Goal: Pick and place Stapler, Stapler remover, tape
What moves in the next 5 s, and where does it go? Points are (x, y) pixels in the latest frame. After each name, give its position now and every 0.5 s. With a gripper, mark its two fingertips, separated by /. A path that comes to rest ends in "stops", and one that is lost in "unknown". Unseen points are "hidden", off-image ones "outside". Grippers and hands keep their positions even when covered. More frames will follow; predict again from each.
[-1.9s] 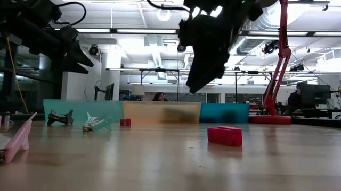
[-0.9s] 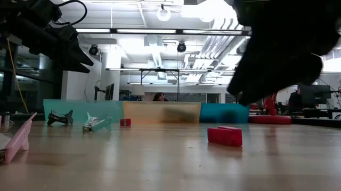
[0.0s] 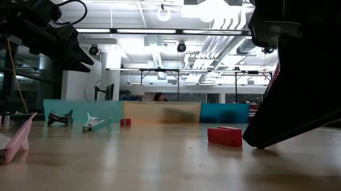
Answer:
red mini stapler: (225, 136) (225, 136) (216, 135) (215, 135) (213, 133) (176, 90) (183, 86) (180, 95) (179, 101) hidden hidden
robot's right gripper: (249, 150)/(256, 152) (238, 143)/(246, 144) (215, 139)/(225, 138) (209, 142)/(216, 139) (206, 137)/(209, 135) (174, 93)/(176, 92) (181, 87)/(182, 86) (180, 98)/(181, 97) (178, 101)/(179, 100) (177, 102)/(180, 101) (186, 72)/(190, 73)

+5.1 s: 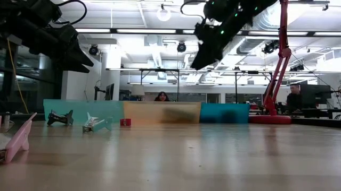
robot's left gripper: (89, 72)/(93, 66) (87, 74)/(93, 68) (84, 93)/(91, 87) (80, 100)/(89, 95) (77, 97)/(88, 94) (71, 99)/(84, 95) (62, 111)/(76, 106) (64, 115)/(78, 110) (64, 112)/(79, 112) (53, 120)/(69, 121) (56, 120)/(63, 120)
robot's right gripper: (191, 68)/(195, 70) (217, 72)/(222, 73) (212, 81)/(216, 80) (215, 94)/(218, 94) (216, 94)/(218, 93) (218, 95)/(218, 94) (218, 96)/(218, 94) (220, 97)/(218, 95) (222, 98)/(219, 97) (224, 98)/(220, 98) (225, 100)/(222, 99)

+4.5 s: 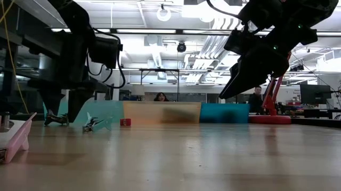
black staple remover: (58, 118) (59, 119) (79, 107) (105, 85) (103, 93) (97, 100) hidden hidden hidden hidden hidden
robot's left gripper: (53, 120)/(69, 121) (56, 120)/(63, 120) (75, 112)/(80, 112) (107, 83)/(111, 84) (102, 96)/(106, 96) (89, 101)/(93, 102) (85, 103)/(89, 104) (83, 106)/(91, 108) (83, 106)/(91, 108) (86, 106)/(95, 108) (85, 101)/(96, 106)

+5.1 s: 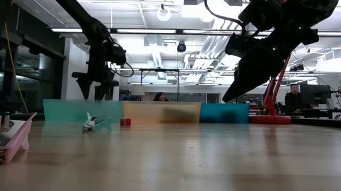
teal staple remover: (97, 124) (97, 124) (97, 124) (97, 124) (97, 124) (97, 124) (97, 124) (98, 124) (99, 124) (95, 113) (92, 102)
robot's left gripper: (87, 98)/(98, 102) (94, 82)/(105, 84) (95, 72)/(108, 73) (85, 72)/(105, 71) (79, 104)/(106, 102) (79, 128)/(107, 129) (90, 123)/(115, 126) (90, 127)/(112, 130) (89, 128)/(111, 130) (94, 129)/(105, 131) (97, 113)/(105, 114)

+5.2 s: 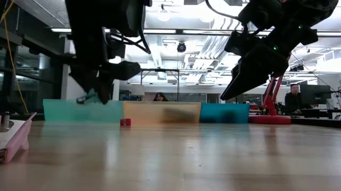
teal staple remover: (91, 98) (94, 81) (95, 87) (93, 100) hidden hidden hidden hidden hidden hidden hidden
robot's left gripper: (98, 99)/(105, 101) (98, 78)/(102, 81) (96, 85)/(101, 88) (90, 104)/(94, 106) (88, 104)/(95, 108) (86, 98)/(99, 105) (100, 90)/(110, 97) (95, 69)/(106, 75) (82, 77)/(93, 84) (102, 84)/(111, 85) (108, 102)/(124, 99)
robot's right gripper: (224, 99)/(222, 99) (224, 100)/(222, 100) (220, 99)/(219, 98) (220, 99)/(219, 99) (221, 100)/(219, 99) (223, 102)/(221, 101) (224, 103)/(222, 102) (207, 90)/(207, 91) (169, 87)/(174, 89) (172, 97)/(178, 99) (220, 118)/(227, 113)

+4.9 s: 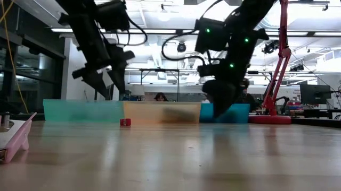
red mini stapler: (125, 122) (125, 122) (125, 122) (125, 122) (125, 122) (124, 122) (125, 120) (135, 106) (152, 87) hidden hidden
robot's left gripper: (108, 97)/(123, 94) (110, 113)/(128, 110) (115, 123)/(134, 120) (117, 123)/(136, 120) (117, 127)/(131, 125) (117, 129)/(126, 128) (119, 129)/(123, 129) (133, 106)/(136, 106) (153, 88)/(155, 88) (144, 95)/(145, 95) (141, 103)/(145, 103)
robot's right gripper: (215, 118)/(221, 113) (233, 120)/(237, 113) (253, 126)/(258, 121) (243, 110)/(248, 109) (243, 110)/(248, 109) stops

